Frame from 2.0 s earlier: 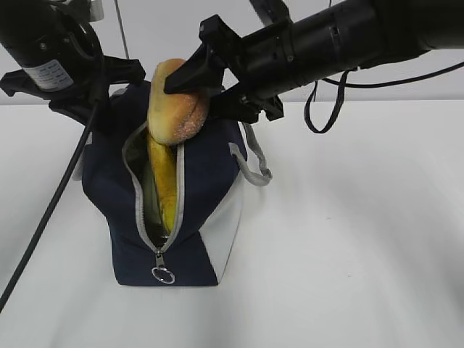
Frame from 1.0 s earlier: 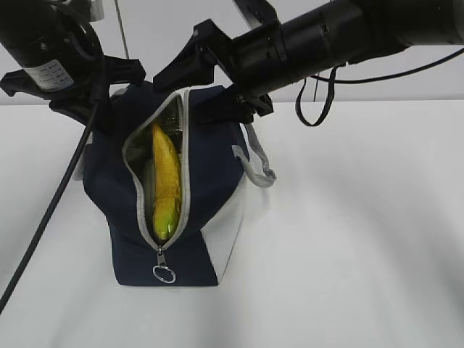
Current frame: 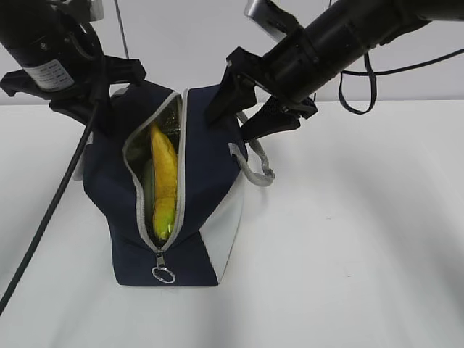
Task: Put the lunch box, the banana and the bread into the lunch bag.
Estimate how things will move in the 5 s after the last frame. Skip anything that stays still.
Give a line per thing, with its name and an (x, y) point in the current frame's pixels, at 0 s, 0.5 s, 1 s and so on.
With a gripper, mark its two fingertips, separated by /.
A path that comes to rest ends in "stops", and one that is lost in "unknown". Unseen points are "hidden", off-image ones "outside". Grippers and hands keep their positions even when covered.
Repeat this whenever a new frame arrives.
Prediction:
navy lunch bag: (167, 185) (174, 179) (181, 173) (224, 151) (236, 155) (237, 157) (238, 171) stops
yellow banana: (165, 181) (176, 173) (187, 166) (228, 149) (242, 154) (243, 154) hidden hidden hidden hidden hidden
robot's left gripper: (112, 131)/(112, 131) (113, 131)/(113, 131) (163, 116)/(163, 116) (202, 91)/(202, 91) (211, 93)/(211, 93) (208, 94)/(208, 94) (187, 104)/(222, 97) (154, 70)/(190, 67) (113, 82)/(151, 81) (69, 123)/(109, 124) (38, 149)/(78, 154)
robot's right gripper: (209, 121)/(240, 135) (213, 137)/(222, 141) (218, 112)/(219, 112) (256, 95)/(256, 95) (277, 102)/(278, 102) (275, 104)/(278, 105) (257, 103)/(288, 115) (281, 63)/(315, 77) (326, 92)/(364, 102) (352, 178)/(389, 175) (316, 278)/(336, 248)

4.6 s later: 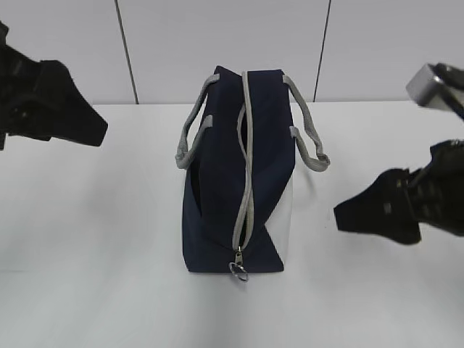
robot's left gripper: (57, 132)/(97, 135) (36, 151)/(76, 156) (35, 146)/(75, 152) (38, 146)/(72, 152) (33, 159)/(67, 166) (31, 163)/(65, 170) stops
robot's right gripper: (341, 217)/(374, 210) (314, 272)/(334, 242) (311, 265)/(329, 228) (279, 297)/(294, 267) (264, 329)/(271, 301) (257, 306)/(263, 282) (245, 306)/(252, 280) (240, 289)/(246, 268) (243, 273)/(244, 270) (248, 287)/(248, 287) (255, 274)/(255, 274)

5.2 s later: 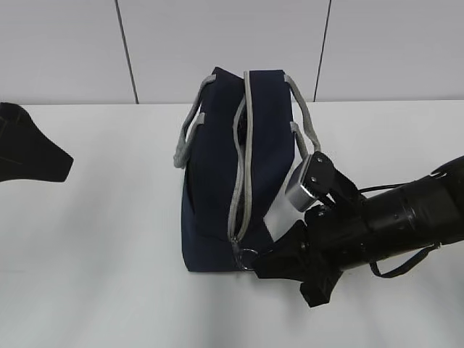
navy lunch bag: (237, 171) (238, 172) (239, 163) (239, 153) (236, 151) (236, 149) (239, 145) (242, 146) (240, 152) stops
robot's left gripper: (29, 163)/(63, 171) (29, 163)/(63, 170) (30, 160)/(64, 167) (30, 160)/(64, 167) (30, 159)/(64, 166) (30, 159)/(64, 167) (83, 131)/(111, 143) (125, 113)/(151, 123) (176, 125)/(199, 133) (199, 136)/(220, 146) (212, 145)/(217, 147)
robot's right gripper: (257, 269)/(257, 269) (258, 239)/(258, 239) (249, 204)/(249, 204) (243, 158)/(243, 158) (240, 124)/(240, 124) (244, 101)/(244, 101) (253, 66)/(253, 66) (255, 58)/(255, 58) (246, 94)/(246, 94) stops

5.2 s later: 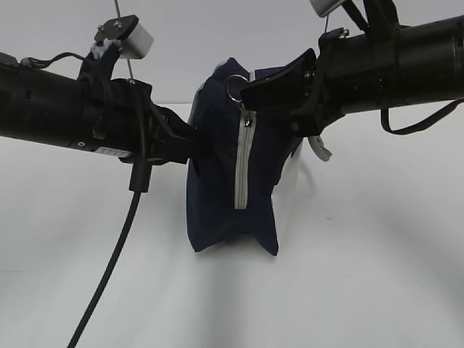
navy lunch bag: (241, 153) (241, 154) (241, 159) (242, 169) (241, 175) (237, 177) (235, 179) (236, 183) (238, 183) stops
robot's left gripper: (216, 147)/(216, 147) (216, 149)/(216, 149) (215, 159)/(216, 159) (222, 184)/(222, 184) (220, 191)/(220, 191) (214, 206)/(214, 206) (208, 230)/(209, 230) (211, 240)/(212, 240) (213, 243)/(214, 243) (186, 154)/(213, 152) (172, 112)/(198, 97)
robot's right gripper: (246, 97)/(246, 97) (244, 70)/(244, 70) (240, 90)/(240, 90) (247, 95)/(247, 95) (242, 81)/(242, 81) (235, 68)/(235, 68) (238, 54)/(238, 54) (241, 54)/(241, 54) stops

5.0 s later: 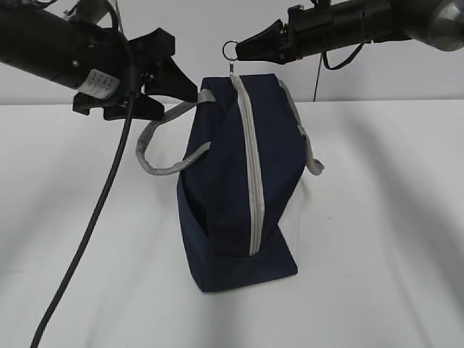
robot's left gripper: (172, 112)/(198, 97) (195, 94)/(214, 80) (209, 79)/(210, 78) (208, 84)/(209, 84) (216, 88)/(217, 88) (220, 89)/(221, 89) (221, 83)/(222, 83) (221, 83)/(222, 83) (220, 84)/(225, 83) (175, 72)/(204, 64) (134, 73)/(164, 65)
robot's right gripper: (242, 51)/(242, 51) (242, 51)/(242, 51) (244, 66)/(244, 66) (255, 66)/(255, 66) (250, 71)/(250, 71) (249, 74)/(249, 74) (249, 73)/(249, 73) (253, 95)/(253, 95) (253, 88)/(253, 85) (259, 42)/(268, 45) (299, 37)/(317, 49)

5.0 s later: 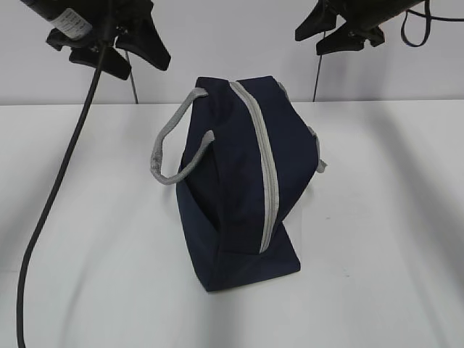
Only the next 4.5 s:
robot's left gripper: (134, 73)/(164, 65) (73, 60)/(110, 56) (21, 62)/(63, 59) outside outside outside stops
robot's right gripper: (299, 37)/(317, 49) (326, 42)/(350, 53) (365, 77)/(399, 80) (455, 155)/outside outside outside stops

